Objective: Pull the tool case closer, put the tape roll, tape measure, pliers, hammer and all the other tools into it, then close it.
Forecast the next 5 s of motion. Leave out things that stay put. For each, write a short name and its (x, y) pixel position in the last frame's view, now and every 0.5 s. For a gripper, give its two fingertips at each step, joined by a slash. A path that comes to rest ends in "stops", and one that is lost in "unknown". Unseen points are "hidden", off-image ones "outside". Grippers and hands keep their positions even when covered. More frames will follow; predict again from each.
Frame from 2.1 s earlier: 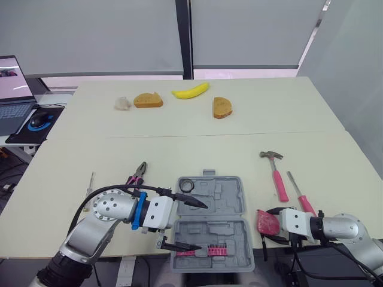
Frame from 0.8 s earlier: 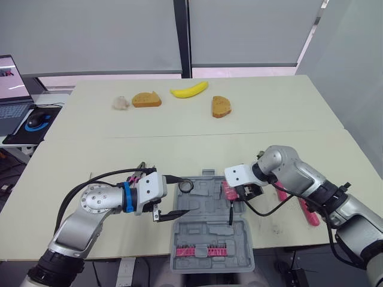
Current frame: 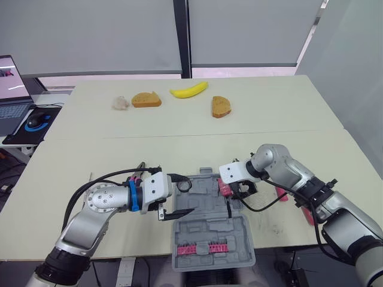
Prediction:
left gripper: (190, 179)/(195, 209) (192, 182)/(196, 213) (192, 181)/(196, 211) (193, 179)/(198, 210) (194, 179)/(198, 210) (194, 178)/(199, 209) (191, 176)/(196, 206) (192, 175)/(196, 205) (193, 175)/(196, 206) (180, 167)/(187, 195) (168, 159)/(178, 185)
right gripper: (224, 179)/(228, 197) (223, 165)/(230, 191) (226, 172)/(228, 187) (227, 176)/(228, 188) (226, 177)/(228, 187) (223, 177)/(224, 186) (221, 174)/(222, 185) (225, 174)/(225, 185) (230, 175)/(229, 185) (229, 172)/(228, 182) (229, 169)/(228, 179)

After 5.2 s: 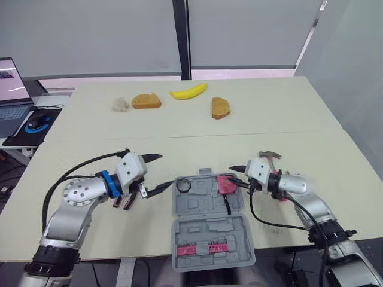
pink and black pliers: (131, 187) (132, 186) (132, 185) (133, 185) (134, 185) (133, 184) (133, 181) (134, 177) (165, 183) (214, 194) (213, 194)
left gripper: (163, 156)/(174, 181) (106, 181)/(123, 200) (49, 207)/(71, 220) (60, 200)/(83, 213) (97, 189)/(118, 192) (128, 184)/(143, 178) (131, 178)/(144, 177) (134, 172)/(144, 176) (165, 175)/(170, 186) (215, 184)/(213, 203) (215, 184)/(212, 204)
right gripper: (229, 168)/(227, 178) (276, 171)/(270, 188) (324, 175)/(312, 199) (298, 168)/(290, 196) (251, 163)/(250, 196) (237, 166)/(237, 200) (240, 167)/(238, 200) (242, 167)/(240, 200) (240, 169)/(237, 201) (236, 172)/(231, 203) (229, 180)/(227, 201)

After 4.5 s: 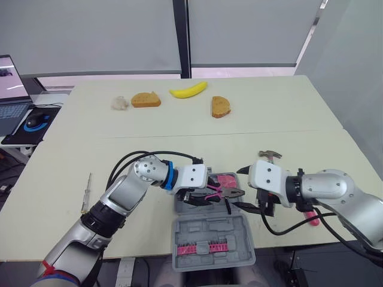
pink and black pliers: (214, 194) (213, 194) (212, 194) (212, 194) (211, 194) (210, 195) (208, 197) (205, 199) (201, 201) stops
left gripper: (215, 184)/(213, 203) (215, 184)/(212, 204) (214, 185)/(211, 204) (210, 180)/(206, 204) (207, 175)/(201, 204) (183, 179)/(178, 210) (166, 190)/(162, 221) (168, 189)/(163, 220) (169, 188)/(165, 220) (170, 187)/(166, 219) (170, 186)/(168, 218)
right gripper: (236, 172)/(231, 203) (229, 180)/(227, 201) (223, 188)/(222, 199) (223, 188)/(222, 199) (223, 188)/(223, 199) (222, 189)/(221, 199) (218, 191)/(218, 198) (215, 193)/(216, 201) (212, 196)/(213, 204) (208, 196)/(209, 205) (204, 193)/(205, 204)

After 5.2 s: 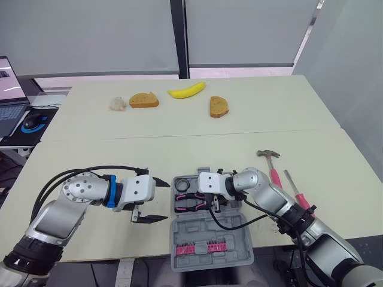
pink tape measure: (225, 184) (225, 184) (226, 184) (226, 184) (225, 179) (225, 173) (224, 168) stops
pink and black pliers: (200, 202) (201, 202) (202, 202) (202, 202) (201, 196) (201, 190) (201, 184) stops
grey tool case: (210, 219) (210, 219) (211, 219) (211, 219) (210, 213) (209, 206) (208, 199) stops
black tape roll: (182, 185) (182, 185) (184, 185) (184, 185) (184, 179) (184, 174) (184, 168) stops
left gripper: (171, 186)/(168, 217) (163, 182)/(167, 212) (154, 207)/(157, 218) (170, 219)/(171, 221) (174, 211)/(175, 212) (178, 203)/(179, 204) (180, 195)/(180, 197) (180, 192)/(180, 193) (179, 192)/(178, 193) (153, 184)/(153, 186) (65, 193)/(84, 199)
right gripper: (202, 193)/(203, 204) (194, 186)/(199, 189) (254, 204)/(254, 206) (249, 210)/(248, 212) (244, 203)/(243, 206) (238, 197)/(238, 199) (235, 192)/(235, 193) (235, 190)/(234, 191) (241, 190)/(240, 192) (265, 180)/(265, 182) (319, 184)/(310, 195)

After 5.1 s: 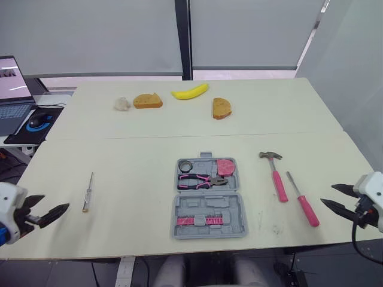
clear tester screwdriver: (87, 194) (87, 194) (91, 191) (91, 191) (92, 191) (109, 189) (173, 185) (198, 197) (203, 200) stops
left gripper: (45, 196)/(69, 203) (41, 204)/(67, 209) (57, 204)/(83, 200) (72, 198)/(97, 190) (85, 190)/(105, 187) (111, 185)/(114, 187) (176, 182)/(178, 187) (198, 196)/(198, 200) stops
right gripper: (331, 186)/(320, 199) (329, 179)/(313, 202) (264, 165)/(258, 195) (224, 158)/(225, 192) (225, 160)/(226, 194) (230, 164)/(231, 198) (246, 174)/(246, 206) (251, 180)/(249, 212) stops

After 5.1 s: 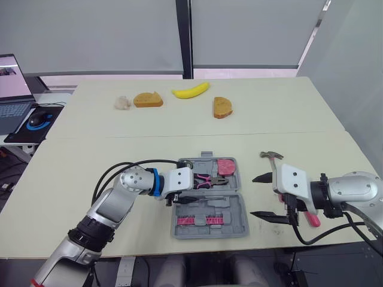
pink-handled hammer: (276, 175) (276, 175) (276, 175) (277, 175) (277, 176) (278, 177) (275, 175) (275, 175) (274, 174) (270, 177) (269, 179)
left gripper: (199, 197)/(199, 200) (202, 199)/(201, 202) (192, 194)/(192, 197) (135, 176)/(139, 180) (93, 198)/(113, 207) (116, 175)/(135, 191) (171, 154)/(183, 178) (183, 155)/(193, 181) (186, 157)/(196, 184) (189, 156)/(197, 185) (190, 155)/(197, 185)
right gripper: (252, 181)/(250, 213) (251, 181)/(249, 213) (260, 177)/(255, 207) (307, 164)/(290, 187) (343, 192)/(321, 208) (323, 178)/(305, 199) (290, 160)/(268, 167) (276, 157)/(258, 164) (269, 158)/(254, 166) (265, 162)/(257, 170) (264, 166)/(258, 173)

